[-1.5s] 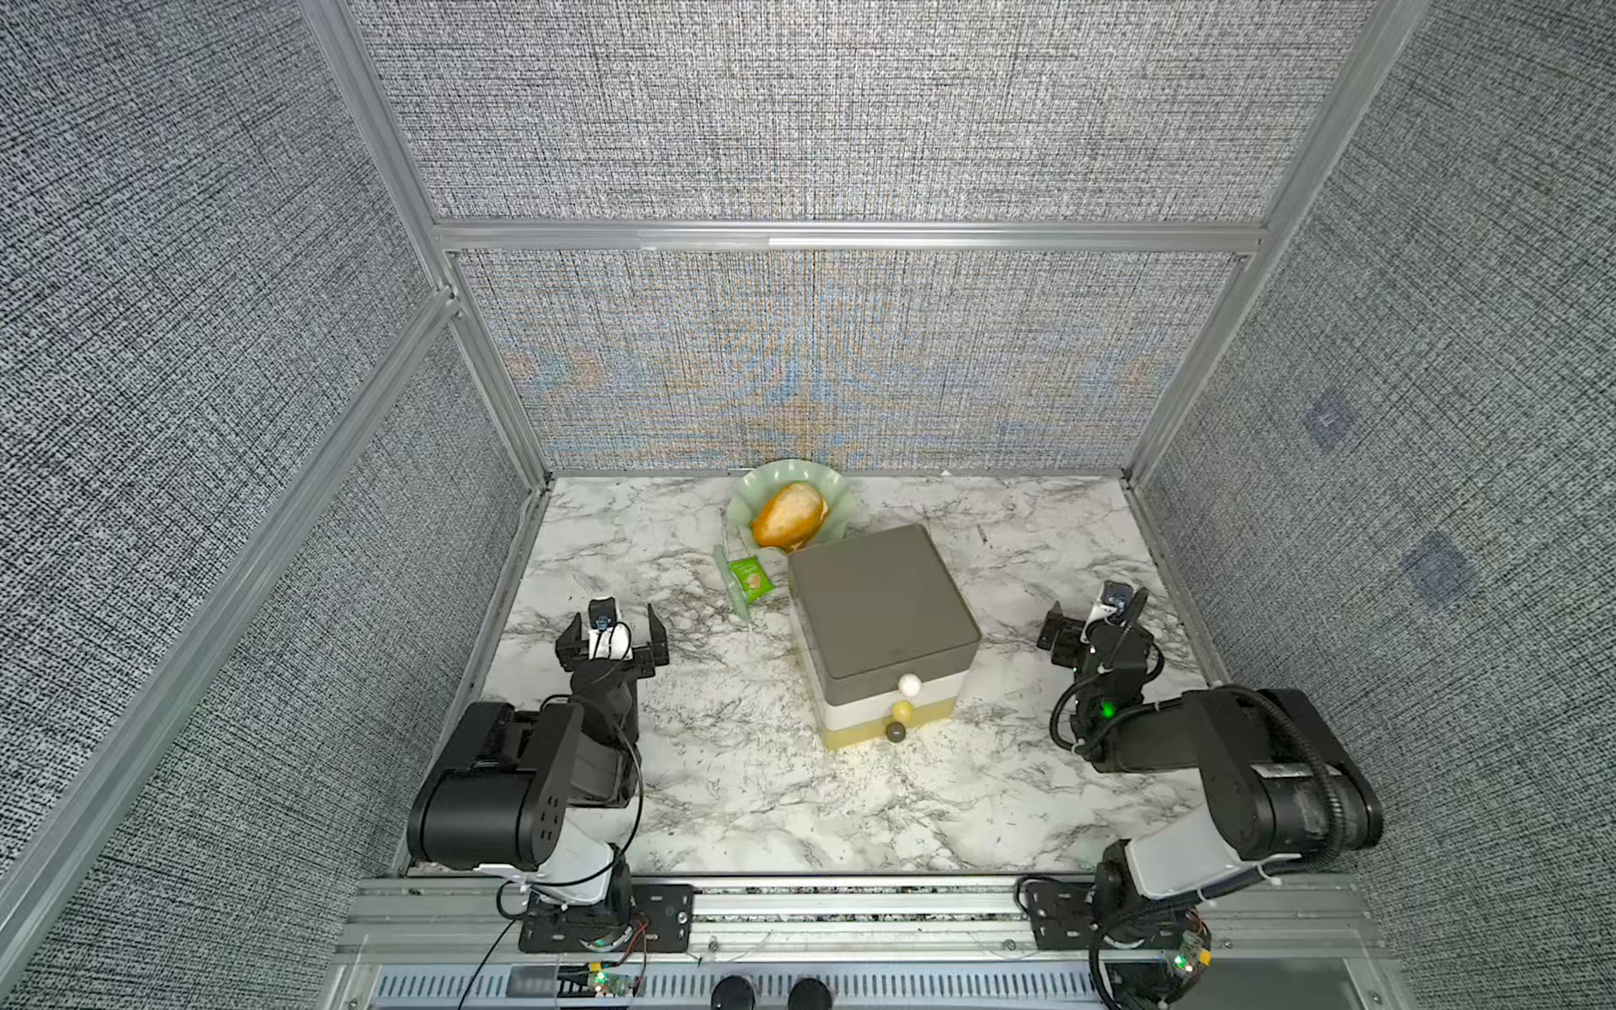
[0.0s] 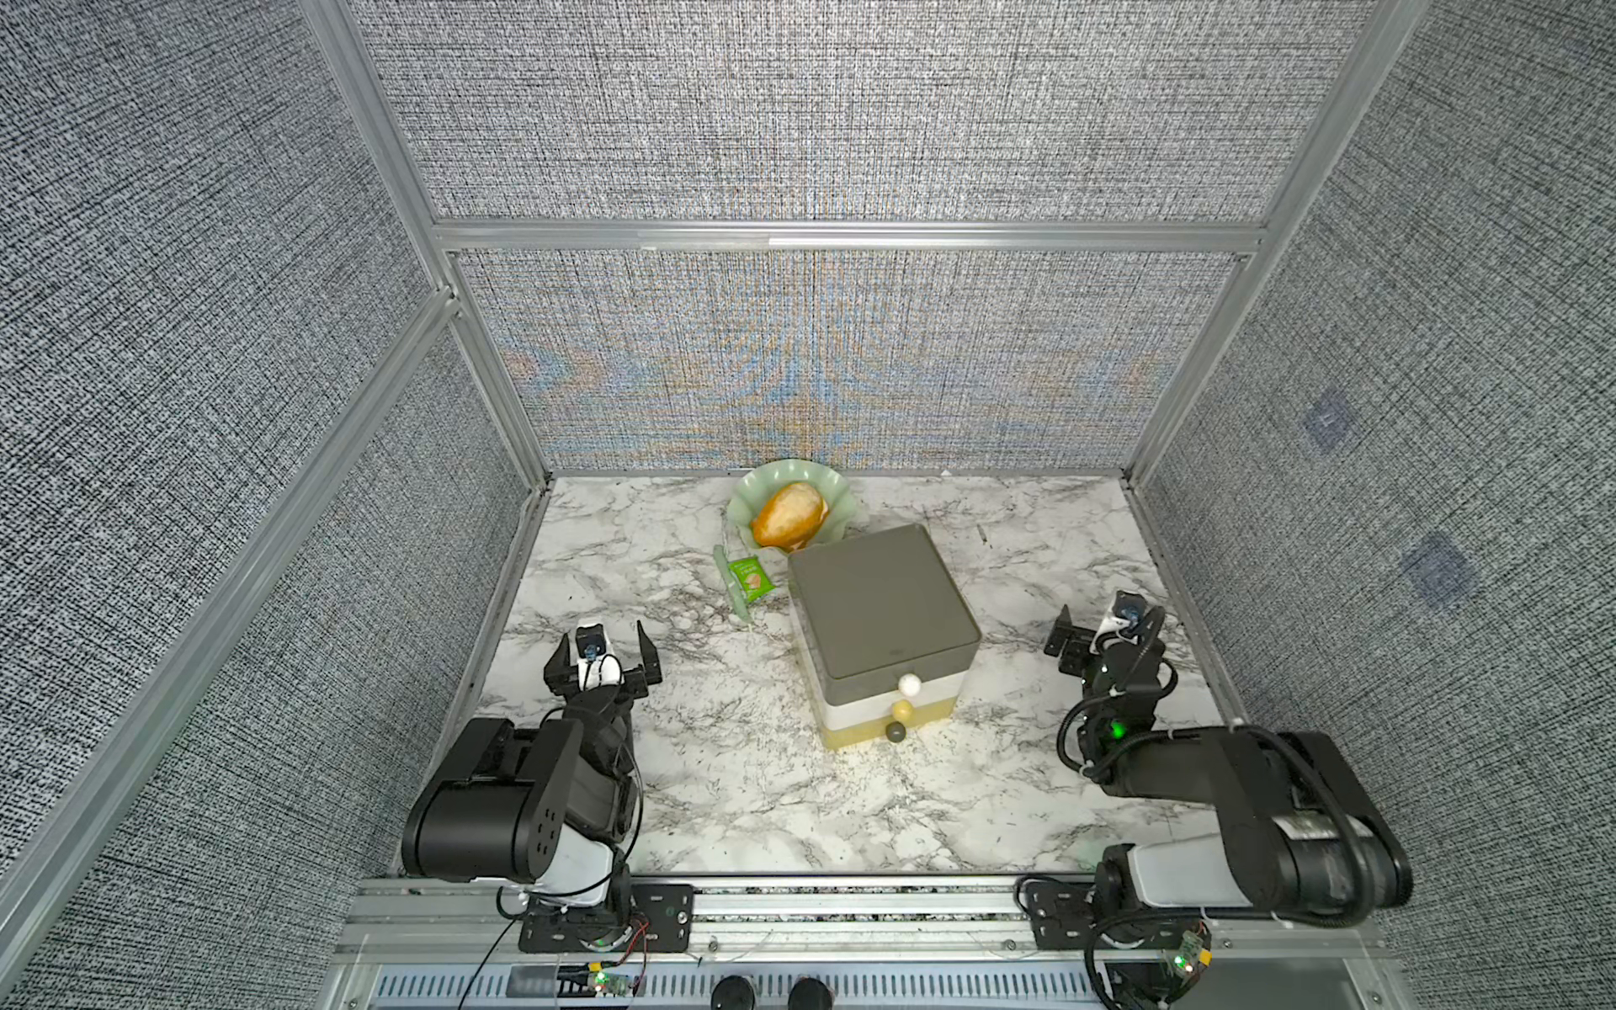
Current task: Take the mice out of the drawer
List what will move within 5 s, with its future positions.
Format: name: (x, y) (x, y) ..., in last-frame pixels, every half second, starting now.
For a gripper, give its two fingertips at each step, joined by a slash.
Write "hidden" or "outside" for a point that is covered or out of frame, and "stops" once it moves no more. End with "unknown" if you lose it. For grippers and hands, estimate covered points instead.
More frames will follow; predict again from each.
small drawer cabinet with olive top: (884, 631) (884, 631) (884, 631) (884, 631) (884, 631) (884, 632) (886, 634) (871, 631) (826, 624) (800, 624) (794, 622)
olive drawer with white knob: (884, 619) (884, 619) (884, 619) (884, 619) (884, 619) (884, 619) (886, 619) (874, 614) (831, 606) (805, 606) (799, 605)
robot's left gripper: (568, 637)/(637, 625) (519, 589)/(591, 559) (613, 555)/(669, 539) (722, 528)/(767, 527) (796, 532)/(828, 536) (800, 552)/(829, 559) (798, 557)/(825, 563) (783, 586)/(810, 593) (733, 599)/(769, 601) (685, 592)/(732, 590) (735, 587)/(777, 590)
robot's right gripper: (1067, 609)/(1133, 625) (1092, 564)/(1152, 595) (1017, 599)/(1068, 627) (957, 638)/(1004, 663) (927, 625)/(973, 651) (942, 614)/(989, 645) (922, 626)/(966, 658) (909, 609)/(952, 640) (856, 591)/(897, 617) (867, 582)/(899, 607) (879, 614)/(895, 636)

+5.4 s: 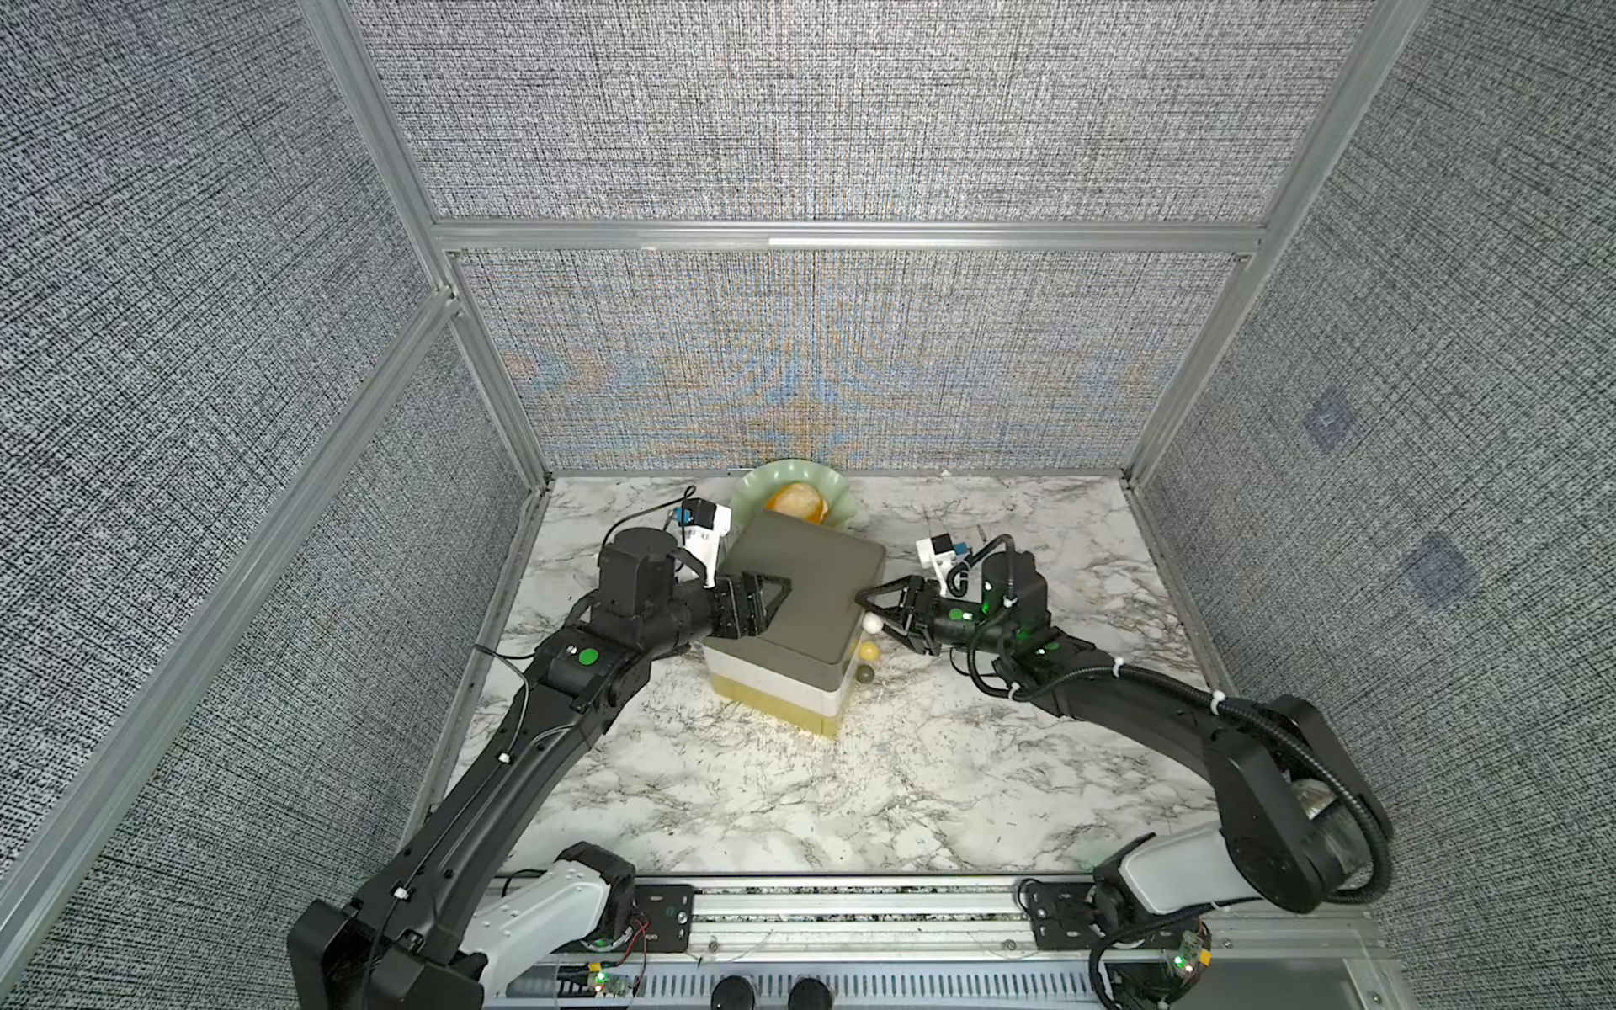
small drawer cabinet with olive top: (793, 621) (781, 619) (770, 617) stops
olive drawer with white knob: (798, 603) (786, 601) (775, 599) (774, 598) (781, 598) (821, 607) (857, 615) stops
robot's right gripper: (856, 597)/(866, 615) (838, 585)/(845, 602) (844, 603)/(849, 621) (837, 597)/(841, 611) (843, 600)/(845, 608) (886, 610)/(888, 618) (929, 619)/(931, 627) (936, 619)/(943, 636) (943, 567)/(969, 579) (875, 587)/(907, 576) (864, 571)/(886, 567)

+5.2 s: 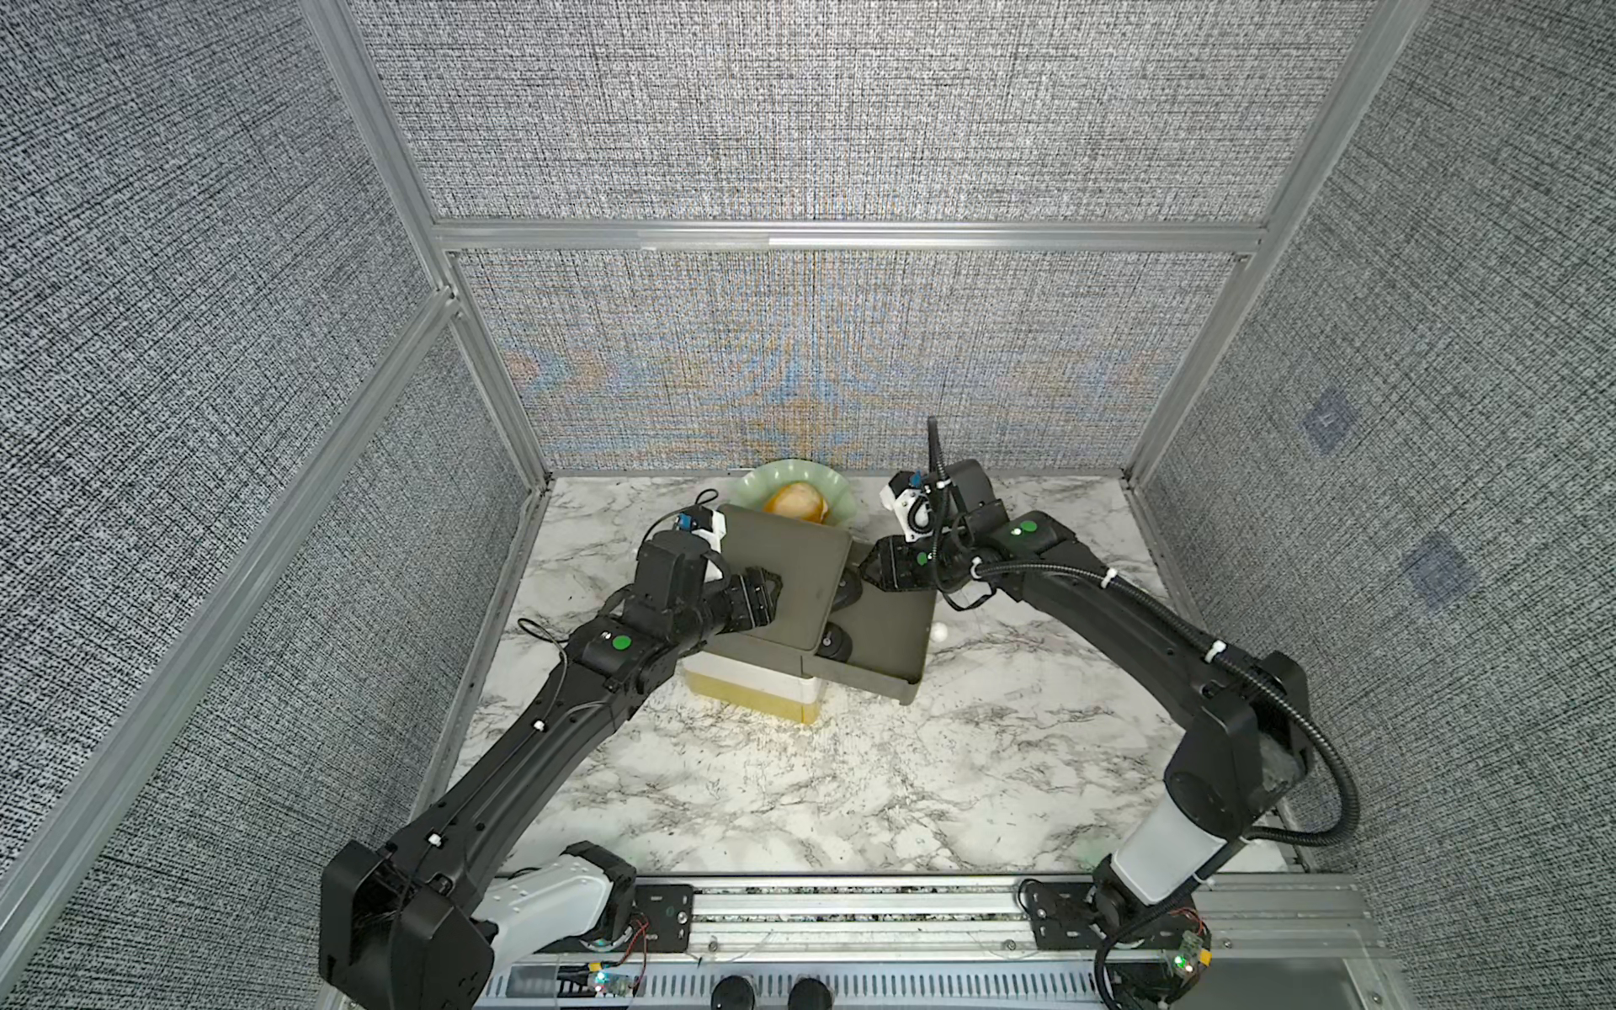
robot's left gripper: (735, 589)/(780, 581) (736, 586)/(781, 578) (736, 584)/(780, 577) (737, 583)/(781, 575) (738, 582)/(782, 574) (732, 586)/(776, 578) (731, 588)/(775, 580) (728, 589)/(772, 581) (717, 587)/(762, 578) (686, 563)/(734, 551) (671, 581)/(717, 558)
robot's right gripper: (860, 572)/(880, 571) (847, 567)/(865, 571) (850, 590)/(867, 594) (860, 580)/(875, 586) (854, 598)/(869, 602) (861, 630)/(889, 621) (861, 665)/(890, 646) (869, 620)/(896, 603) (861, 610)/(889, 595) (870, 590)/(898, 586) (860, 596)/(884, 596)

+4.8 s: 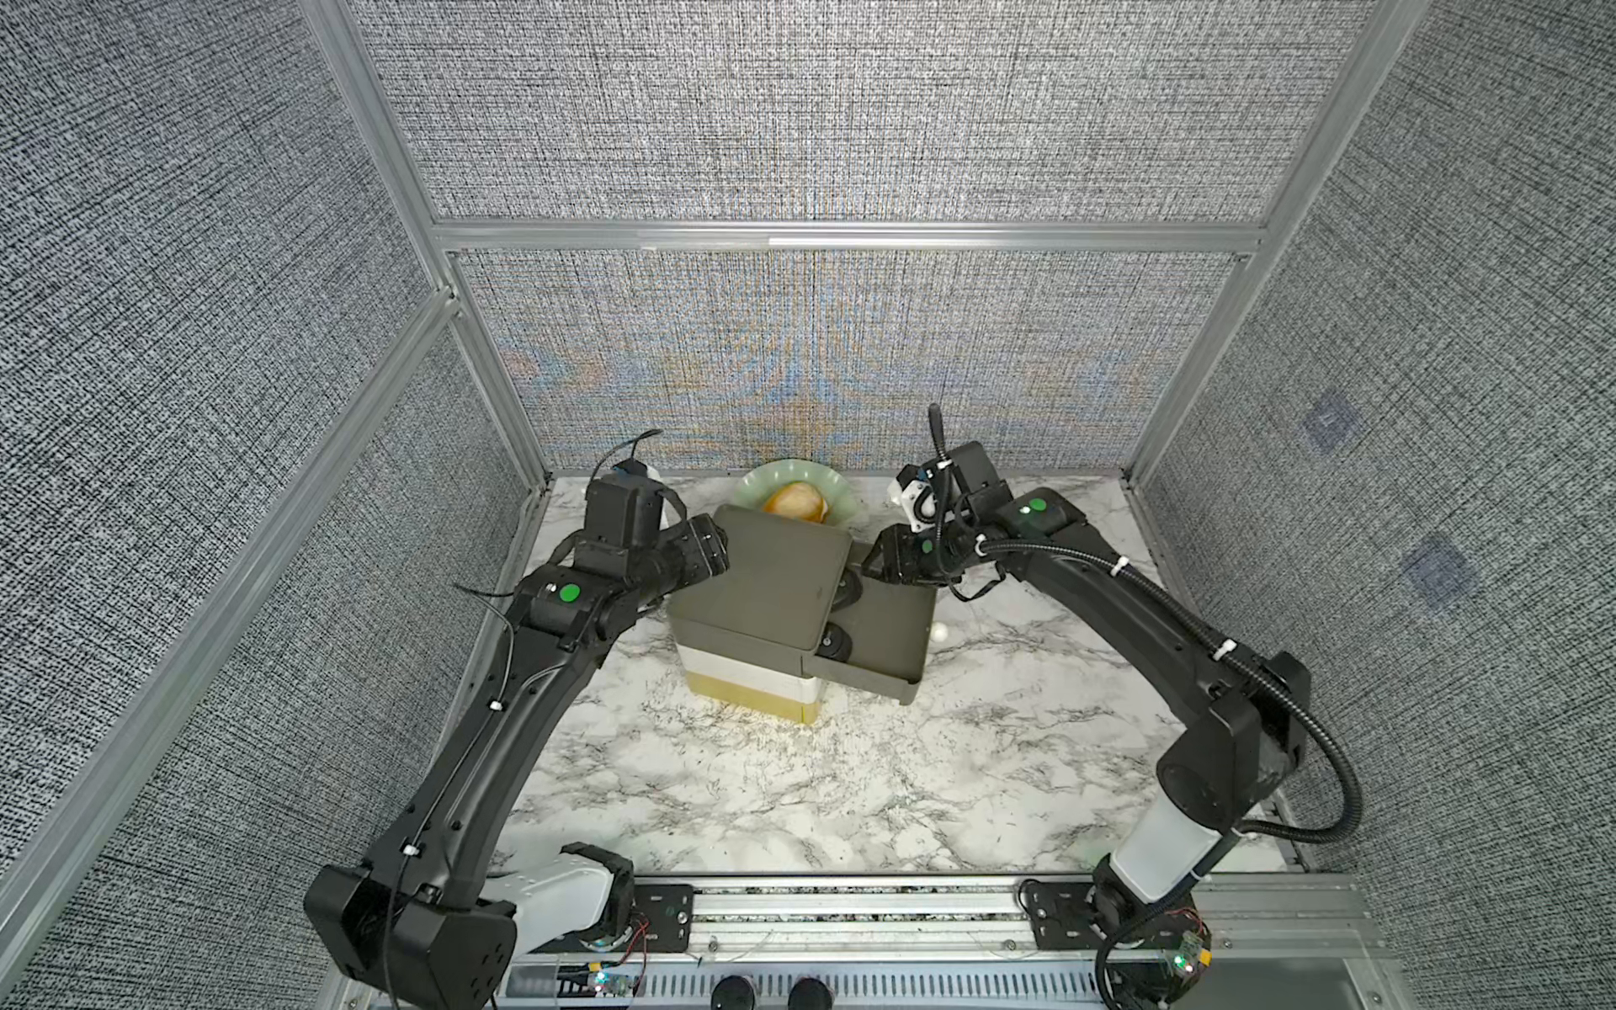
robot's left gripper: (676, 554)/(724, 536) (668, 601)/(711, 575) stops
robot's right gripper: (863, 571)/(888, 573) (858, 622)/(880, 613) (884, 616)/(912, 606) (910, 593)/(951, 582) (934, 629)/(980, 621) (948, 603)/(994, 598) (879, 650)/(916, 629) (859, 655)/(892, 622) (847, 656)/(875, 621) (851, 654)/(877, 618) (841, 653)/(865, 613)

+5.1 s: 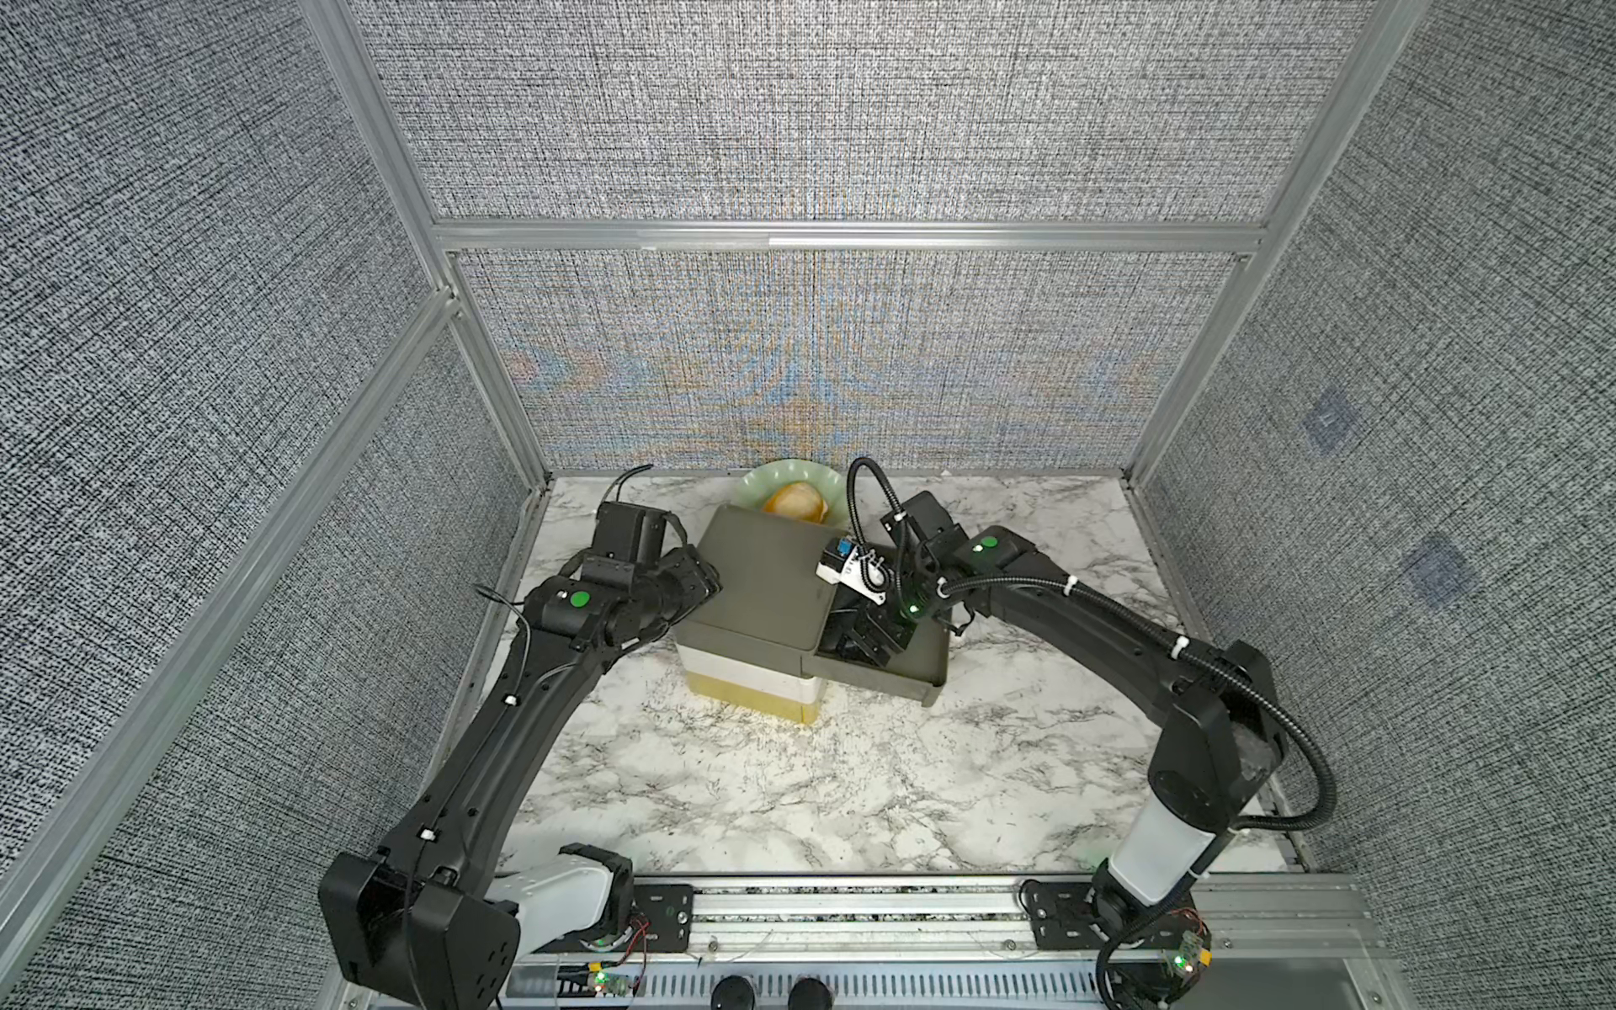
black computer mouse: (848, 644) (848, 644) (848, 636) (853, 633) (856, 629) (861, 625) (867, 622) (871, 624) (876, 614) (912, 591) (987, 563)
robot's left gripper: (676, 604)/(713, 574) (676, 604)/(713, 574) (674, 602)/(711, 572) (673, 602)/(710, 572) (674, 601)/(711, 571) (674, 600)/(711, 570) (674, 599)/(713, 568) (674, 599)/(713, 568) (672, 602)/(711, 570) (661, 586)/(707, 552) (711, 537)/(771, 510)
robot's right gripper: (839, 653)/(863, 611) (836, 658)/(854, 614) (837, 650)/(853, 612) (851, 646)/(867, 612) (838, 646)/(857, 602) (844, 641)/(856, 610) (865, 637)/(877, 610) (861, 644)/(879, 607) (865, 630)/(879, 602) (884, 590)/(904, 565) (965, 564)/(997, 558)

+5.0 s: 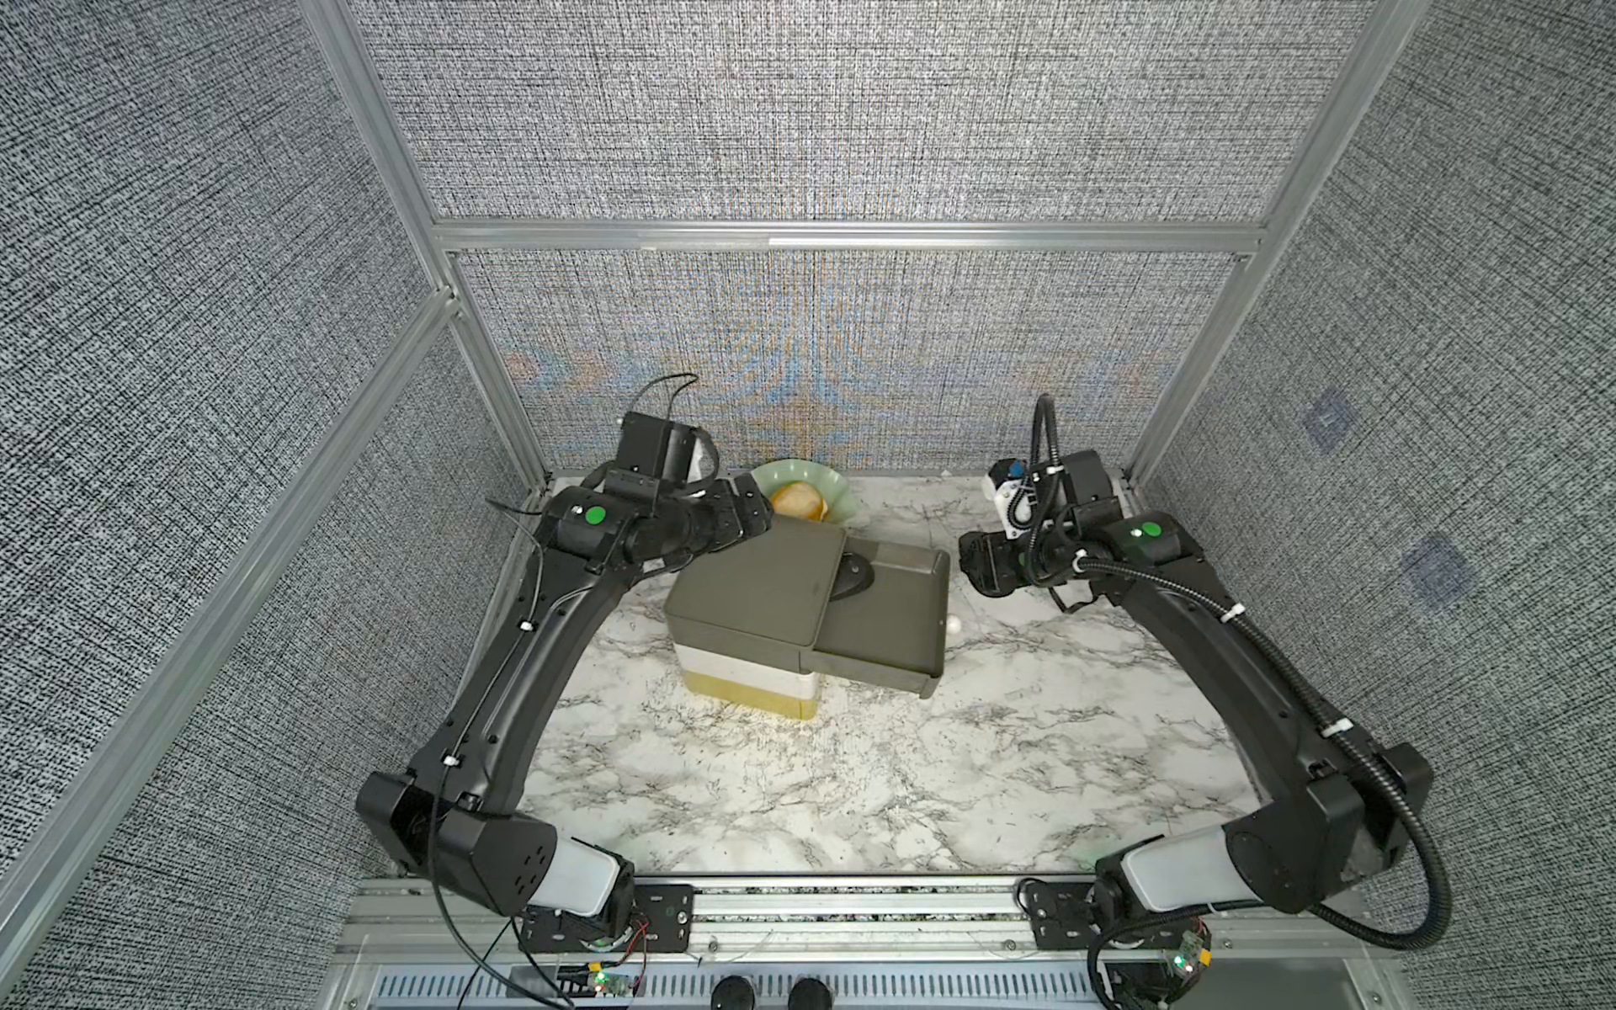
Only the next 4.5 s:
black computer mouse: (987, 563) (1023, 618) (1018, 639) stops
robot's left gripper: (711, 537)/(770, 510) (766, 556)/(833, 552) (765, 562)/(831, 565) (755, 564)/(822, 569) (737, 550)/(807, 559) (705, 552)/(779, 557) (681, 572)/(753, 567) (684, 578)/(753, 572) stops
robot's right gripper: (964, 564)/(997, 558) (1012, 618)/(1046, 621) (1001, 638)/(1033, 642) (993, 649)/(1026, 651) (1001, 594)/(1050, 599) (916, 552)/(961, 541) (866, 555)/(902, 558) (852, 546)/(886, 557) (850, 551)/(884, 565) (864, 576)/(898, 588)

